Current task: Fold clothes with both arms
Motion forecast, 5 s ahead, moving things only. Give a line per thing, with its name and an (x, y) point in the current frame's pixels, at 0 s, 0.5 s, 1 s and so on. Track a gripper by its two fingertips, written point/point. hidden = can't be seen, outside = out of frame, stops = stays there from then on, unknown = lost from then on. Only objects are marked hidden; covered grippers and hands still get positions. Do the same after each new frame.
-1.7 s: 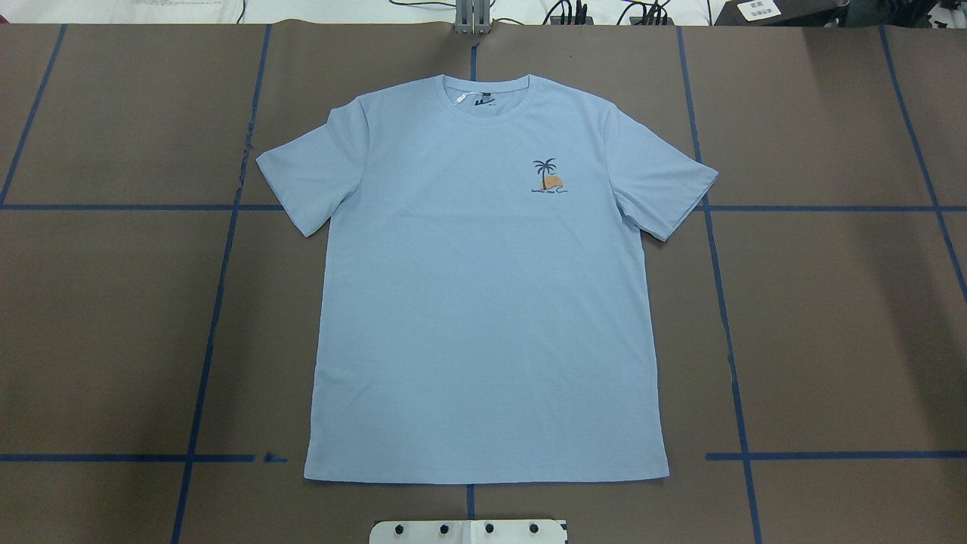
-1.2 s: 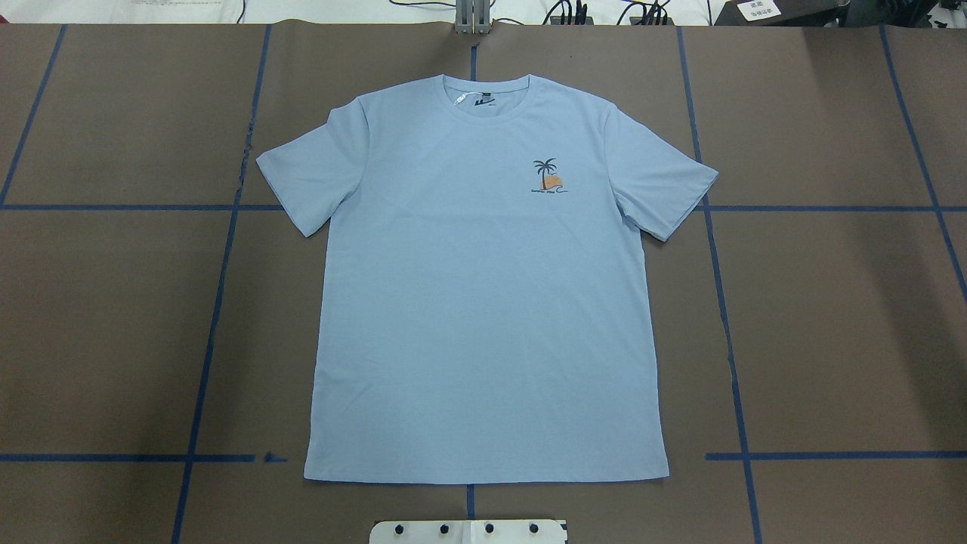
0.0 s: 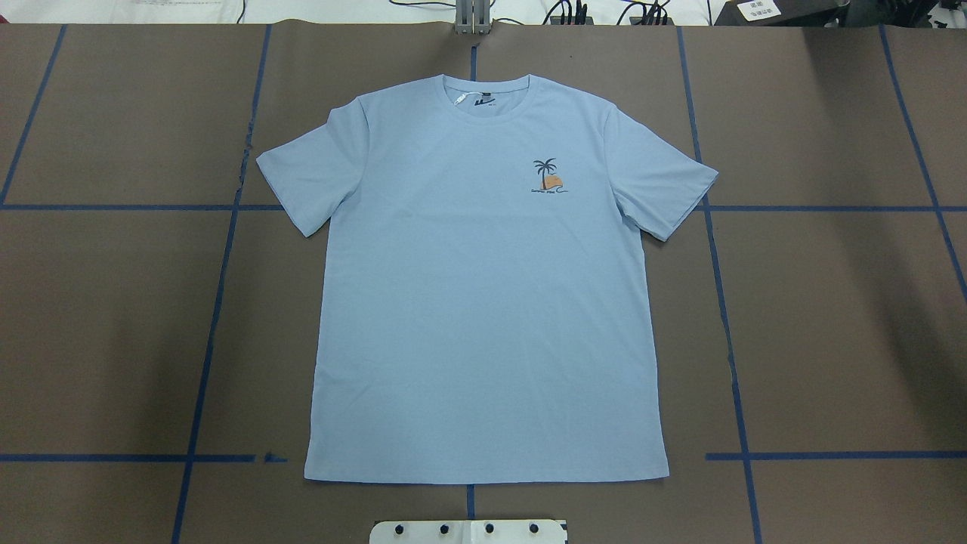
robot's right gripper: outside (821, 135)/(874, 132) (708, 146)/(748, 148) (688, 161)/(722, 162) (686, 171)/(717, 172) (695, 172)/(709, 172) (693, 162)/(694, 162) (639, 139)/(640, 139) (561, 150)/(561, 150) (533, 162)/(546, 163) (531, 111)/(584, 113)

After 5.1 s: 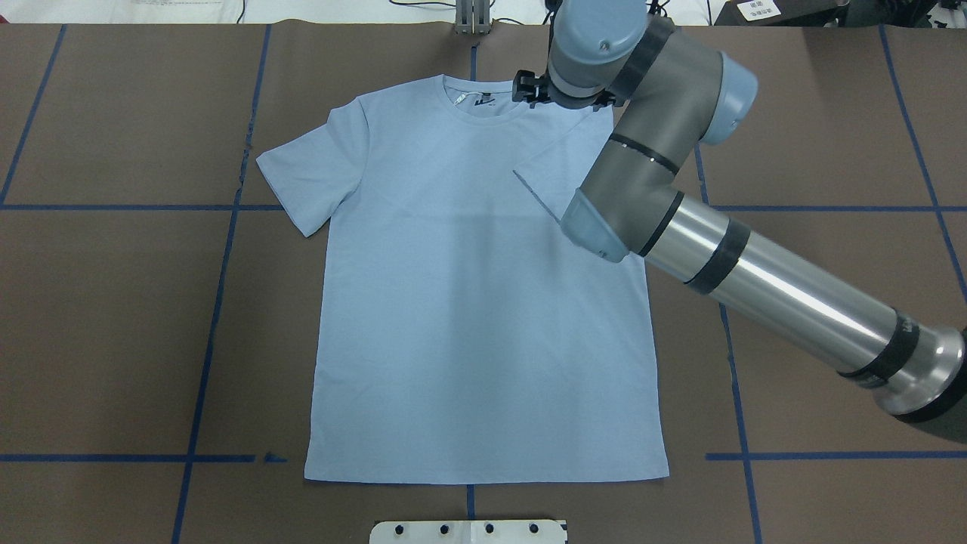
robot's left gripper: outside (56, 74)/(108, 80) (202, 114)/(230, 112) (240, 137)/(267, 136) (254, 154)/(280, 153) (257, 160)/(283, 160) (268, 160)/(275, 160) (290, 149)/(291, 149) (355, 147)/(356, 147) (391, 148)/(392, 147) (405, 157)/(407, 157)
robot's right gripper: (539, 101)/(594, 103) (649, 44)/(712, 39) (754, 49)/(816, 37) (771, 55)/(833, 42) stops

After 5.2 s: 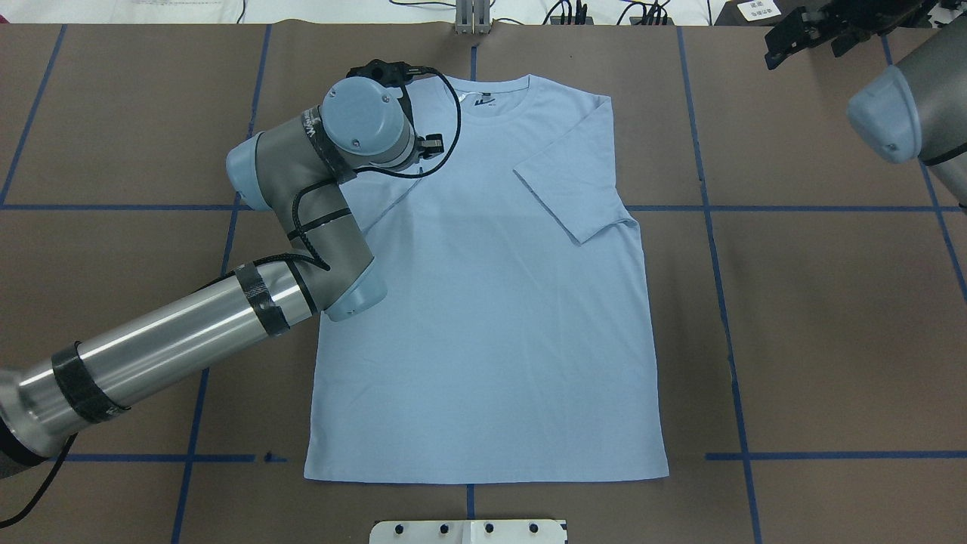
robot's left gripper: (402, 158)/(416, 156) (366, 177)/(420, 174) (332, 245)/(389, 245) (287, 352)/(346, 349) (300, 456)/(340, 448) (302, 476)/(337, 468) (303, 474)/(335, 468) (302, 473)/(334, 469) (304, 473)/(331, 470) (319, 471)/(320, 471) (330, 463)/(331, 462)
robot's right gripper: (767, 66)/(829, 54) (717, 123)/(778, 121) (642, 252)/(703, 264) (621, 375)/(681, 397) (622, 400)/(681, 424) (620, 400)/(680, 424) (619, 402)/(679, 426) (618, 402)/(678, 426) (618, 402)/(679, 426) (619, 402)/(679, 426) (634, 413)/(688, 439)

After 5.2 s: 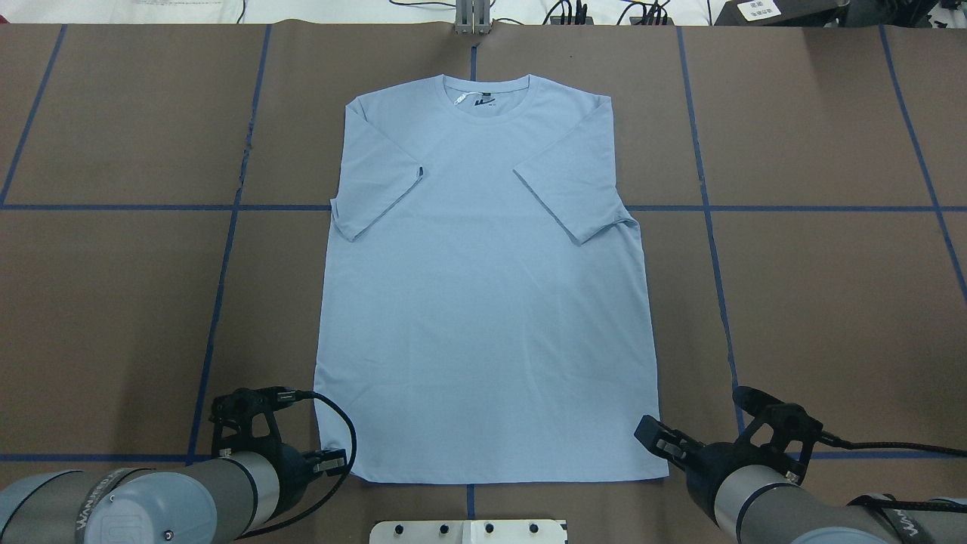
light blue T-shirt: (486, 287) (486, 287) (486, 287) (486, 287) (486, 287) (486, 287) (488, 285) (486, 316) (485, 340) (486, 286) (486, 262)
robot's left gripper: (331, 455)/(332, 455) (335, 441)/(336, 440) (336, 433)/(337, 433) (337, 434)/(338, 434) (337, 434)/(338, 434) (337, 434)/(338, 434) (337, 435)/(338, 435) (314, 476)/(315, 476) (293, 450)/(294, 450) (299, 266)/(300, 266) (318, 182)/(319, 182)
robot's right gripper: (645, 423)/(695, 449) (651, 443)/(696, 471) (652, 456)/(692, 481) (641, 461)/(677, 483) (648, 461)/(667, 472) (655, 460)/(663, 465) (664, 449)/(665, 449) (697, 458)/(698, 458) (697, 411)/(698, 412) (690, 294)/(691, 294) (638, 189)/(640, 190)

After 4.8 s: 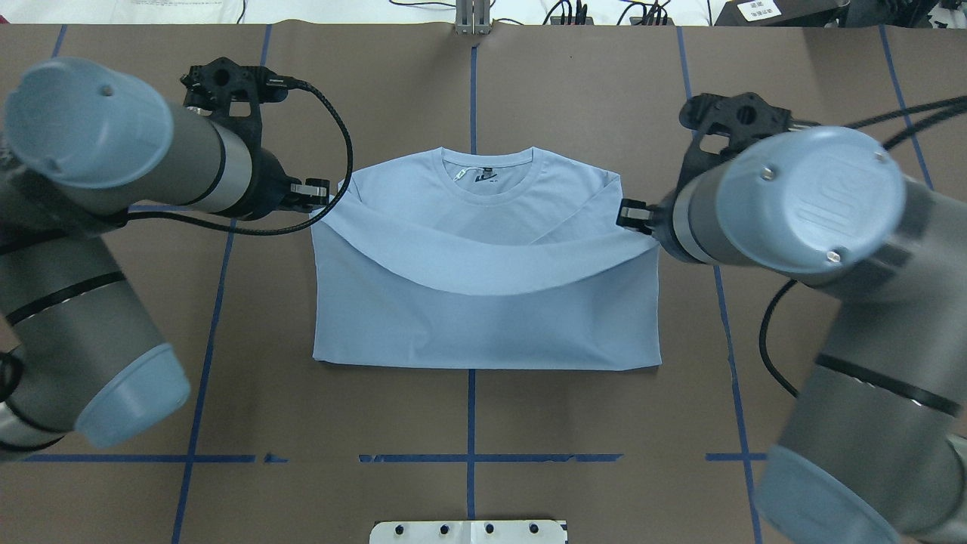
light blue T-shirt: (486, 264) (485, 259) (483, 253) (482, 251) (482, 251) (482, 251) (482, 251) (482, 251) (482, 251) (480, 250) (439, 227)
robot's left gripper: (307, 204)/(308, 204) (331, 168)/(332, 168) (338, 166)/(338, 166) (338, 167)/(340, 167) (322, 172)/(357, 176) (291, 249)/(341, 258) (304, 312)/(337, 315) (308, 321)/(337, 324) (316, 324)/(333, 325) (320, 322)/(320, 322) (264, 252)/(265, 252)
robot's right gripper: (659, 230)/(661, 230) (628, 168)/(630, 168) (621, 164)/(622, 164) (626, 164)/(629, 165) (605, 158)/(639, 164) (591, 149)/(644, 159) stops

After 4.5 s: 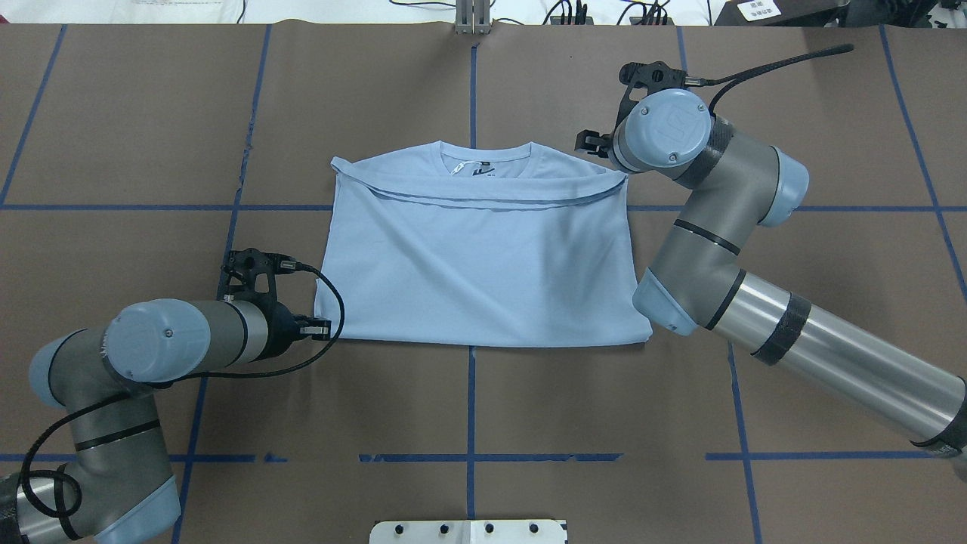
light blue T-shirt: (482, 251) (440, 228) (398, 205) (361, 184) (360, 184) (360, 184) (360, 184) (360, 184) (360, 184) (388, 218) (429, 273)
robot's left gripper: (320, 322)/(321, 322) (267, 256)/(268, 256) (241, 138)/(242, 138) (238, 82)/(239, 83) (225, 75)/(264, 90) (220, 76)/(269, 92) (220, 76)/(269, 92) (219, 77)/(268, 93) (218, 79)/(267, 96) (220, 80)/(269, 96) (227, 78)/(276, 93)
robot's right gripper: (594, 151)/(646, 160) (594, 151)/(647, 160) (593, 151)/(646, 160) (587, 149)/(640, 159) (540, 163)/(586, 182) (487, 201)/(517, 222) (475, 222)/(501, 240) (468, 232)/(492, 248) (475, 235)/(476, 236) (490, 261)/(491, 262) (524, 370)/(525, 371)

